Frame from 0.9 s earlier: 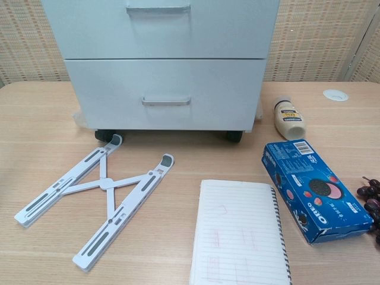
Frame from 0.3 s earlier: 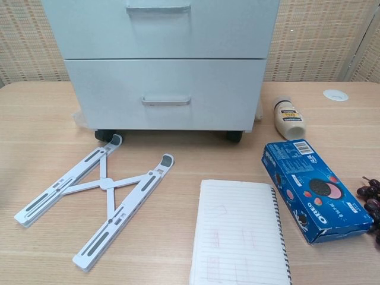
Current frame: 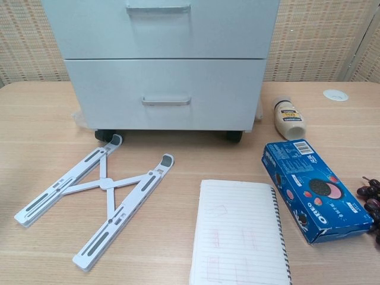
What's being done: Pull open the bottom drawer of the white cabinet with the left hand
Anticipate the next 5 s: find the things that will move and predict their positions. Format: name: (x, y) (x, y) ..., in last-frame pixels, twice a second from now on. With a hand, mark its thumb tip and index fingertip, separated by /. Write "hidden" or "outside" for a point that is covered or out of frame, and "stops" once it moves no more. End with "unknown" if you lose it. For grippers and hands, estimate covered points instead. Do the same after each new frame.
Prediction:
white drawer with handle: (166, 94) (166, 94) (166, 94) (166, 94) (166, 94) (166, 95) (165, 98) (164, 102) (163, 106) (162, 112) (160, 119)
left robot hand: outside (39, 106)/(60, 82) (112, 97)/(142, 78) (139, 98)/(164, 78) (147, 104)/(168, 89) (145, 111)/(163, 101) (141, 115)/(160, 108) (134, 122)/(154, 116) (126, 131)/(148, 123) (122, 140)/(145, 132) (116, 153)/(142, 144)

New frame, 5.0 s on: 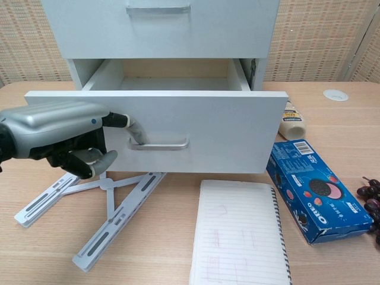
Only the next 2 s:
left robot hand: (116, 153)/(142, 144) (113, 155)/(144, 145) (42, 112)/(62, 97) (0, 86)/(12, 68) outside

